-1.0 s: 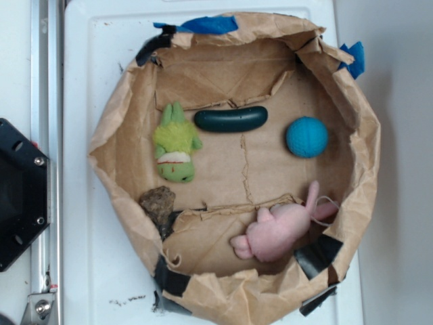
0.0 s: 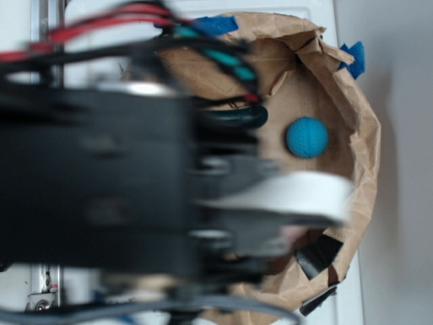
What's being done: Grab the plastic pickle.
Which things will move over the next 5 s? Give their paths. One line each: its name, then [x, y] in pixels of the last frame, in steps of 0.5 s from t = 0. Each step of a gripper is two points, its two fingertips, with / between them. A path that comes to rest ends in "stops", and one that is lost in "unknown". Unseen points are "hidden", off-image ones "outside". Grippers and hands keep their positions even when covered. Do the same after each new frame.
dark green plastic pickle: [231, 119] hidden hidden hidden [231, 119] hidden hidden hidden [209, 126] [209, 126] [203, 127]
green plush toy: hidden hidden hidden hidden [175, 144] [172, 144] [172, 144] [172, 144] [164, 144] [164, 144] [158, 145]
robot's right gripper: [183, 180]/[179, 277] [280, 163]/[264, 248] [281, 163]/[264, 248] [259, 139]/[243, 215] [255, 113]/[243, 181] [240, 124]/[226, 185] [258, 125]/[247, 184] [270, 122]/[266, 181] [238, 108]/[233, 168] [232, 99]/[240, 157] [227, 113]/[229, 169]

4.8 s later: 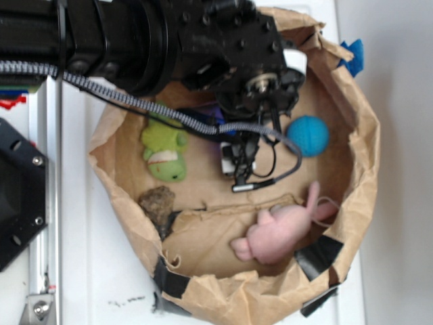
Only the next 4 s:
dark green plastic pickle: [209, 126] [195, 129] [180, 131] hidden hidden hidden hidden hidden hidden
green plush toy: [164, 144] [147, 148] [130, 152] [138, 150] [144, 148] [145, 148] [144, 148] hidden hidden
robot's right gripper: [232, 104]/[240, 161] [182, 117]/[175, 176] [169, 118]/[163, 177] [190, 123]/[187, 182] [206, 126]/[203, 184] [221, 139]/[220, 182] [214, 144]/[213, 178] [214, 151]/[214, 186] [267, 181]/[269, 225]

